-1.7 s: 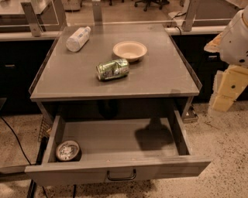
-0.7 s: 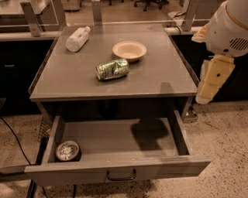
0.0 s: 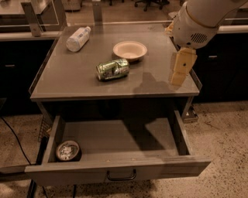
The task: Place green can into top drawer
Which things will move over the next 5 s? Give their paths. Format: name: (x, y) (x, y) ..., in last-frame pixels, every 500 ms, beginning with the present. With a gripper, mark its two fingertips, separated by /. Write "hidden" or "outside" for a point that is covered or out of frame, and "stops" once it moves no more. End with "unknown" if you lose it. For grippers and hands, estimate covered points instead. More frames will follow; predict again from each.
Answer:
robot gripper with yellow fingers: (174, 88)/(164, 32) (172, 85)/(163, 30) (169, 83)/(161, 28) (160, 78)/(150, 26) (150, 74)/(139, 23) (143, 72)/(129, 23) (138, 74)/(123, 27) (132, 75)/(116, 31) (126, 74)/(111, 37) (121, 74)/(108, 43) (121, 75)/(109, 48)

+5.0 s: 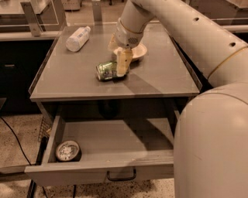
green soda can: (113, 70) (113, 70) (113, 70) (114, 70) (116, 73) (119, 75) (123, 81) (128, 91) (134, 109) (134, 123) (136, 127)
robot gripper with yellow fingers: (121, 75)/(109, 48) (120, 78)/(111, 53) (120, 80)/(112, 57) (121, 83)/(114, 61) (124, 85)/(118, 63) (128, 87)/(121, 65) (132, 94)/(126, 71) (137, 105)/(132, 80) (142, 124)/(138, 98) (142, 139)/(138, 112) (143, 142)/(139, 116)

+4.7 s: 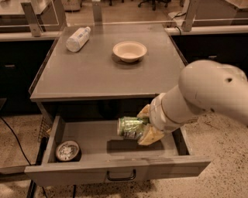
green soda can: (134, 128) (136, 126) (138, 125) (139, 125) (141, 127) (137, 131) (133, 134) (131, 137) stops
robot gripper with yellow fingers: (142, 143)/(138, 117) (143, 141)/(139, 116) (144, 139)/(141, 115) (145, 138)/(142, 115) (145, 140)/(143, 118) (141, 143)/(139, 121) (137, 146)/(135, 124) (135, 148)/(133, 127) stops

